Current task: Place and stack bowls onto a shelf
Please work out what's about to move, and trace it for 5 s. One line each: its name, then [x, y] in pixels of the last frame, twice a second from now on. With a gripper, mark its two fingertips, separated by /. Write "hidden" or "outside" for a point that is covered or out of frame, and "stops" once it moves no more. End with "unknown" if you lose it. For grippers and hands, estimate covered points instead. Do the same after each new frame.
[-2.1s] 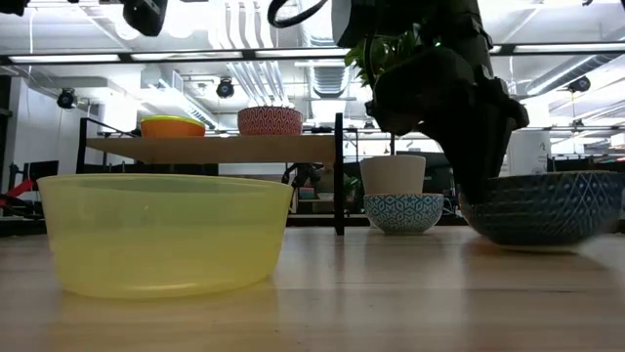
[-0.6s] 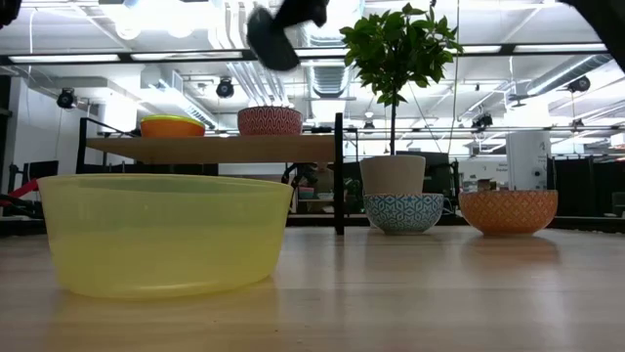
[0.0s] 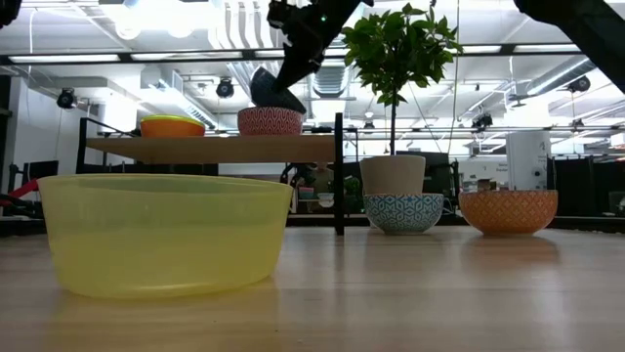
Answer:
dark blue patterned bowl: [277, 93] [276, 94] [270, 107] stops
robot's left gripper: outside outside outside outside outside outside outside outside [73, 37]/[73, 37] outside outside
robot's right gripper: [277, 88]/[277, 88] [277, 88]/[277, 88] [276, 86]/[277, 87] [240, 58]/[241, 59] [240, 85]/[240, 85] [241, 61]/[241, 61] [241, 91]/[241, 91] [262, 35]/[262, 35] [317, 12]/[317, 12] [341, 26]/[341, 26] [344, 34]/[344, 34]

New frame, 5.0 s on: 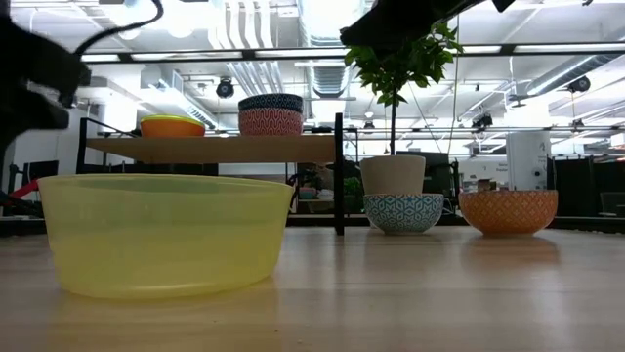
purple plastic bowl: hidden hidden [106, 31] [169, 68] [179, 83] [179, 101] [177, 107] [174, 113] [173, 117] stops
robot's left gripper: outside outside [117, 55]/[117, 55] [143, 69]/[143, 69] [156, 84]/[156, 84] [155, 101]/[155, 101] [154, 106]/[155, 106] [155, 101]/[162, 99] [160, 92]/[160, 92] [159, 101]/[159, 101] [198, 56]/[198, 56]

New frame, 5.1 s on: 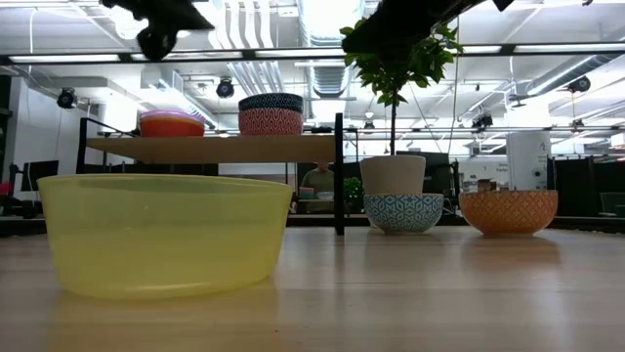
orange patterned bowl: [508, 212] [508, 212] [508, 212] [509, 211] [514, 208] [472, 173] [359, 93] [271, 34] [280, 64] [280, 79] [273, 94]
robot's left gripper: [209, 33]/[209, 33] outside outside outside outside outside outside outside stops
robot's right gripper: [344, 43]/[344, 43] [380, 99]/[380, 99] [446, 147]/[446, 147] [466, 174]/[471, 172] [472, 209]/[476, 206] [500, 139]/[500, 139] outside [270, 38]/[270, 38] [278, 67]/[279, 67] [276, 72]/[276, 72] [267, 92]/[267, 92]

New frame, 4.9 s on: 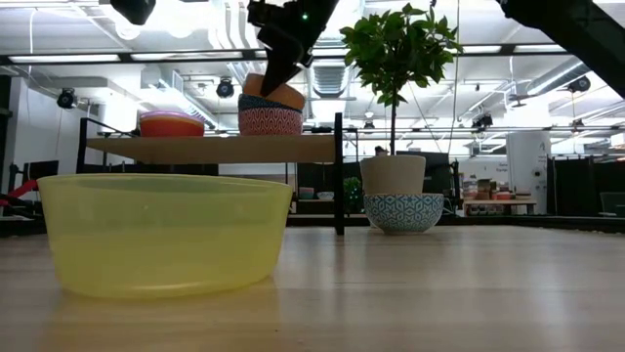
yellow plastic bowl: [165, 235] [165, 235] [165, 235] [165, 235] [165, 235] [165, 235] [165, 235] [165, 235] [165, 172] [166, 94] [178, 43]
robot's left gripper: outside outside outside outside outside [195, 18]/[195, 18] [193, 72]/[189, 58] [171, 198]/[162, 197] [175, 225]/[172, 223] [168, 171]/[168, 171] [175, 66]/[175, 66]
robot's right gripper: [267, 92]/[268, 92] [267, 90]/[269, 90] [269, 60]/[273, 62] [264, 25]/[264, 29] [267, 1]/[265, 7] [335, 12]/[331, 18] outside outside stops

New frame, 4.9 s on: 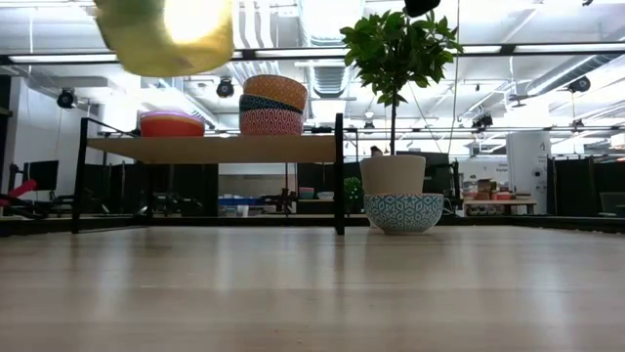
yellow plastic bowl: [166, 31] [169, 53] [173, 81] [176, 94] [174, 104] [174, 112] [179, 113] [179, 116] stops
robot's left gripper: [174, 66]/[174, 66] [159, 61]/[159, 61] [152, 89]/[152, 89] [158, 101]/[158, 101] [158, 101]/[160, 101] [155, 102]/[163, 100] [161, 102]/[167, 101] [157, 103]/[157, 103] [166, 88]/[166, 88] [193, 19]/[193, 19] [197, 9]/[197, 9]
robot's right gripper: outside outside outside outside outside outside outside outside outside [390, 7]/[385, 13] [390, 6]/[385, 12]

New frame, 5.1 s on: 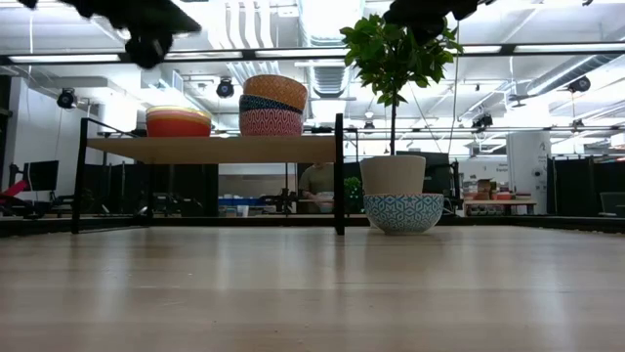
light blue and white patterned bowl: [403, 213] [403, 213] [403, 213] [403, 213] [403, 213] [403, 213] [403, 213] [402, 212] [362, 158] [322, 104] [282, 50]
robot's left gripper: [196, 22]/[196, 22] [194, 64]/[194, 64] [184, 62]/[184, 62] [169, 58]/[169, 58] stops
robot's right gripper: [390, 6]/[385, 13] [390, 8]/[385, 14] [380, 30]/[377, 36] [407, 107]/[408, 111] [392, 167]/[390, 167] [390, 195]/[389, 194] [387, 210]/[387, 208] [389, 211]/[389, 210] [370, 114]/[370, 114] [325, 38]/[325, 38] [276, 45]/[276, 44]

